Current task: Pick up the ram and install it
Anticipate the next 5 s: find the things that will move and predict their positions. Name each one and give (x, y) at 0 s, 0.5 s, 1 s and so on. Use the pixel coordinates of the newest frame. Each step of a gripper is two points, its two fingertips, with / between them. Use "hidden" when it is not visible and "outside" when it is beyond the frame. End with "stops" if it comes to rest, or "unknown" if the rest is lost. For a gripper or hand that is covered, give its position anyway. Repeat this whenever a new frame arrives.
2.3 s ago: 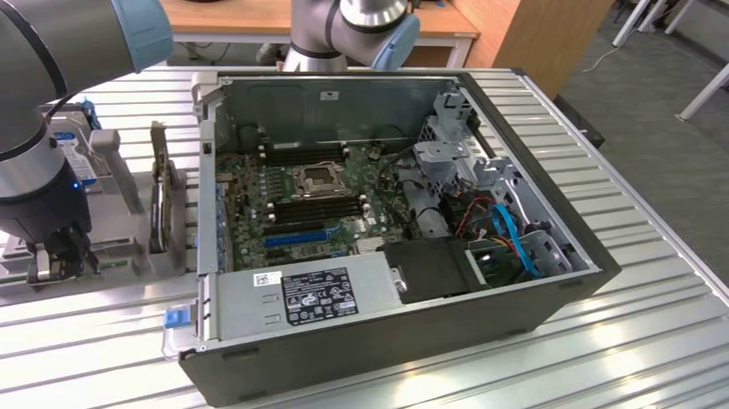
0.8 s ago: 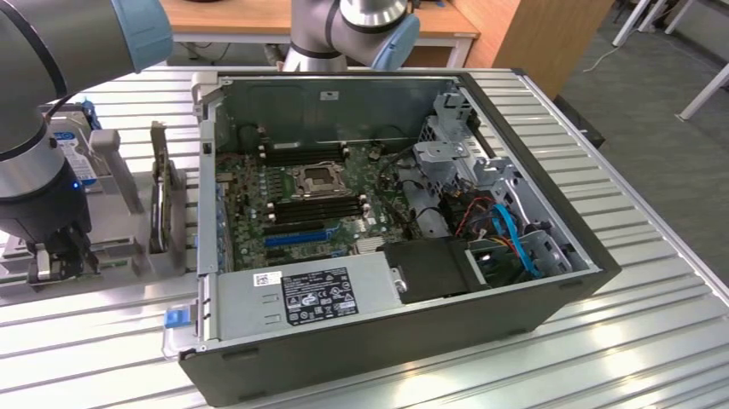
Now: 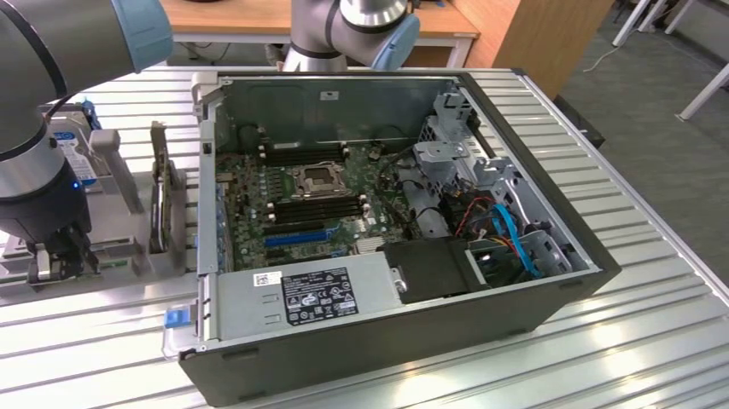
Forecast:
green RAM stick: (64, 275) (63, 274) (63, 273) (63, 272) (62, 270) (61, 269) (60, 267) (59, 265) (58, 261) (55, 257) (53, 253)
gripper: (88, 267)/(87, 270) (88, 268)/(87, 269) (87, 267)/(87, 268) (87, 265)/(86, 267) (86, 264)/(86, 265) (85, 262)/(85, 263) (84, 260)/(84, 261) (83, 257)/(83, 258) (81, 254)/(81, 255) (79, 251)/(79, 252) (77, 246)/(76, 248)

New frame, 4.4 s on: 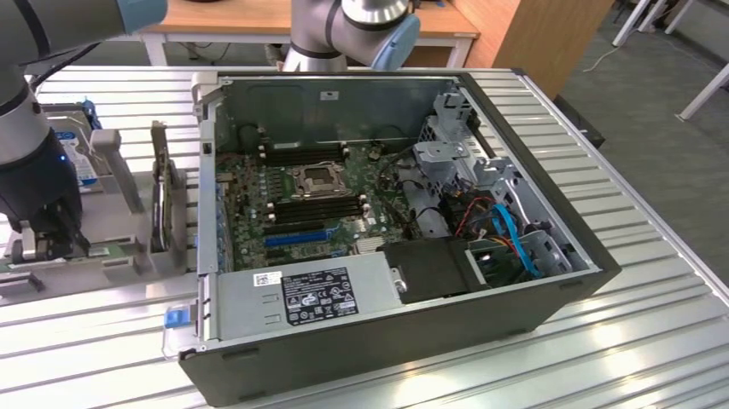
green RAM stick: (56, 258) (54, 254) (50, 249) (47, 245) (44, 241) (42, 236) (39, 231) (36, 226) (34, 222) (31, 216) (28, 210)
gripper: (80, 252)/(79, 253) (77, 247)/(77, 248) (74, 243)/(74, 244) (71, 238)/(71, 239) (68, 233)/(68, 234) (66, 229)/(65, 230) (63, 224)/(62, 225) (60, 219)/(59, 221) (57, 215)/(56, 216) (54, 209)/(53, 211) (51, 204)/(50, 205)

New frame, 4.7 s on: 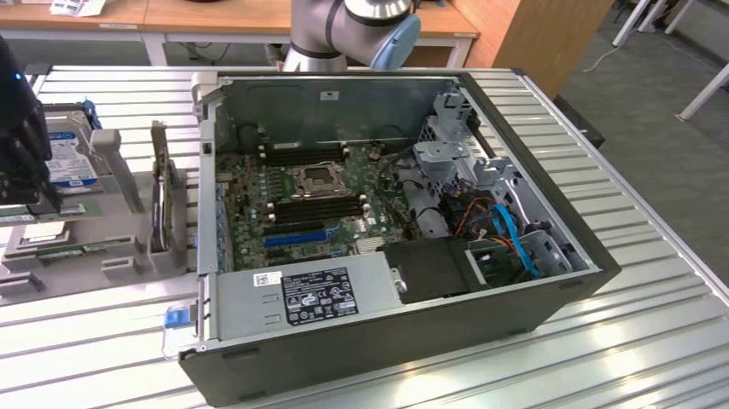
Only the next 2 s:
green RAM stick: (30, 214) (27, 208) (24, 202) (21, 196) (19, 192)
gripper: (53, 207)/(52, 209) (49, 202)/(49, 203) (46, 196)/(46, 197) (43, 190)/(42, 192) (39, 185)/(39, 186)

